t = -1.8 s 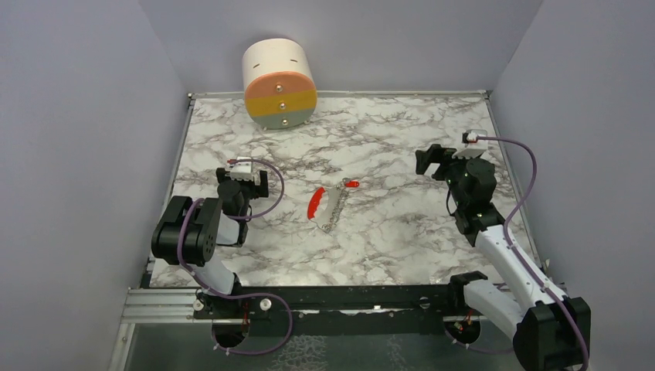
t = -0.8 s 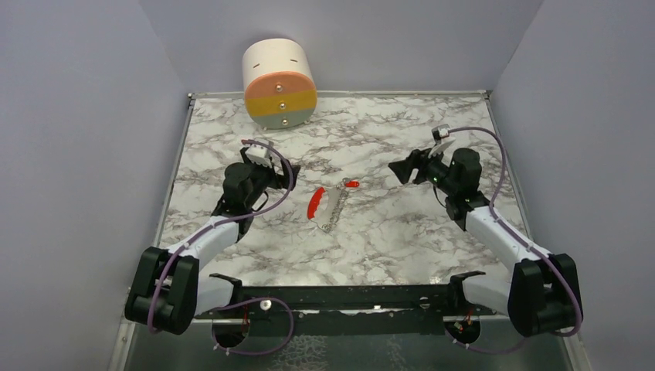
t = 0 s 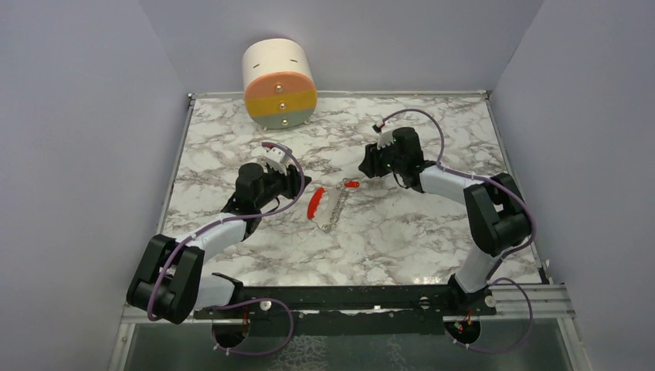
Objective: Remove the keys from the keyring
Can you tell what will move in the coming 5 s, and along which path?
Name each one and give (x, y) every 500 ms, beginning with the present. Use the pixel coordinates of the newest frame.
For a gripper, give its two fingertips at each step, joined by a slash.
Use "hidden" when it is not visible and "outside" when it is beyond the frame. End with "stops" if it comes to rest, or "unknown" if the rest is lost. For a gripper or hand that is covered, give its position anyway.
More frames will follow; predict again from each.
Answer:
robot's right gripper: (359, 168)/(368, 164) (358, 175)/(366, 171) (353, 181)/(362, 176) (346, 184)/(356, 177) (344, 180)/(354, 174) (344, 181)/(351, 175) (347, 182)/(355, 176) (346, 184)/(355, 178) (345, 186)/(354, 179) (342, 186)/(350, 179) (338, 180)/(342, 176)

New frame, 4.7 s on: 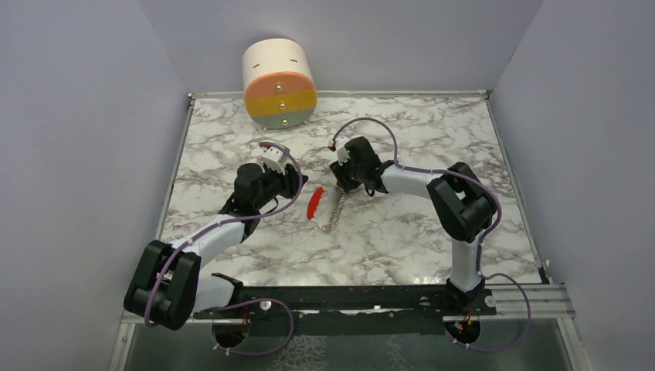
robot's left gripper: (300, 173)/(308, 176) (300, 173)/(308, 176) (302, 175)/(309, 178) (313, 168)/(322, 172) (327, 170)/(333, 173) (328, 173)/(333, 175) (334, 173)/(338, 175) (336, 172)/(340, 173) (337, 174)/(340, 175) (341, 175)/(342, 175) (340, 169)/(340, 169)
robot's right gripper: (339, 184)/(347, 177) (339, 177)/(340, 176) (351, 171)/(352, 170) (349, 159)/(350, 159) (352, 160)/(353, 159) (354, 161)/(355, 160) (357, 160)/(358, 159) (358, 157)/(359, 156) stops

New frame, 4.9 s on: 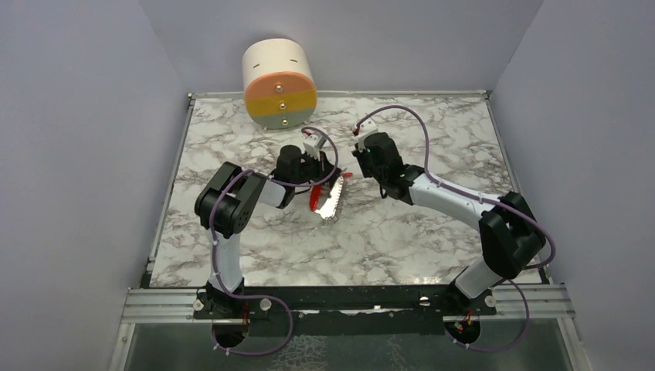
metal keyring with red handle: (326, 198) (336, 184) (330, 184) (330, 192) (336, 193) (338, 197) (336, 199) (337, 200) (340, 197) stops
key with red tag: (347, 175) (334, 176) (322, 178) (322, 176) (330, 175) (335, 176) (339, 177) (345, 177) (350, 176) (351, 176) (354, 173)
robot's right gripper: (363, 158)/(364, 158) (362, 162)/(365, 161) (347, 185)/(369, 168) (346, 179)/(366, 160) (344, 186)/(361, 164) (340, 190)/(353, 169) (337, 193)/(346, 177) (338, 185)/(339, 184) (345, 181)/(346, 180) stops

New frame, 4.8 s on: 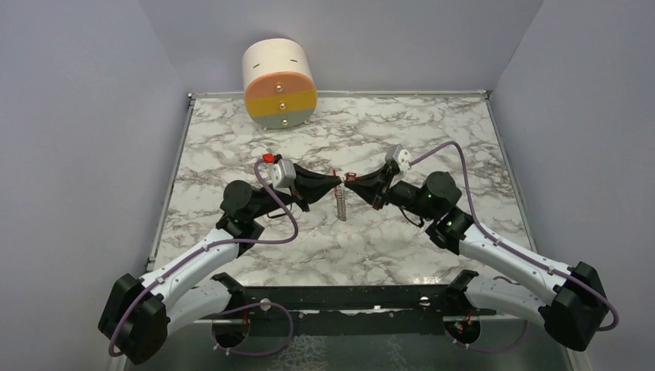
metal keyring with red handle: (340, 198) (347, 184) (354, 180) (356, 187) (354, 185) (354, 183) (354, 184) stops
key with red tag: (350, 177) (361, 166) stops
robot's left gripper: (340, 178)/(340, 178) (339, 180)/(339, 180) (339, 176)/(341, 180) (337, 146)/(342, 153) (347, 147)/(355, 161) (349, 148)/(356, 165) (353, 151)/(360, 168) (355, 154)/(360, 166) (362, 162)/(362, 165) (361, 164)/(361, 165) (356, 165)/(356, 165)
robot's right gripper: (347, 180)/(348, 179) (355, 170)/(356, 169) (359, 163)/(360, 162) stops

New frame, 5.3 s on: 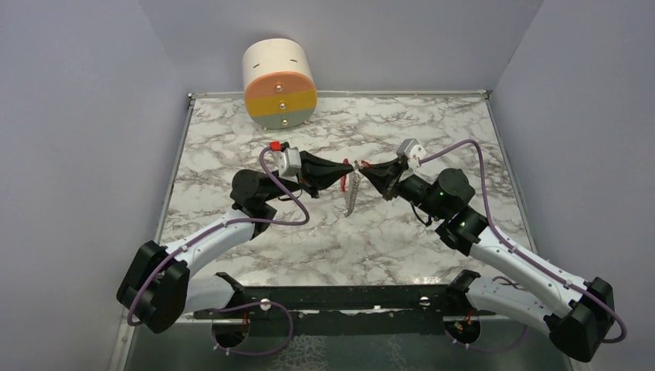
robot's left gripper: (352, 166)/(352, 166) (347, 166)/(347, 167) (346, 167)/(346, 167) (337, 164)/(337, 164) (347, 156)/(348, 160) (348, 154)/(353, 165) (355, 156)/(356, 161) (356, 160)/(357, 164) (357, 163)/(358, 165) (357, 163)/(357, 163) (350, 161)/(350, 162)

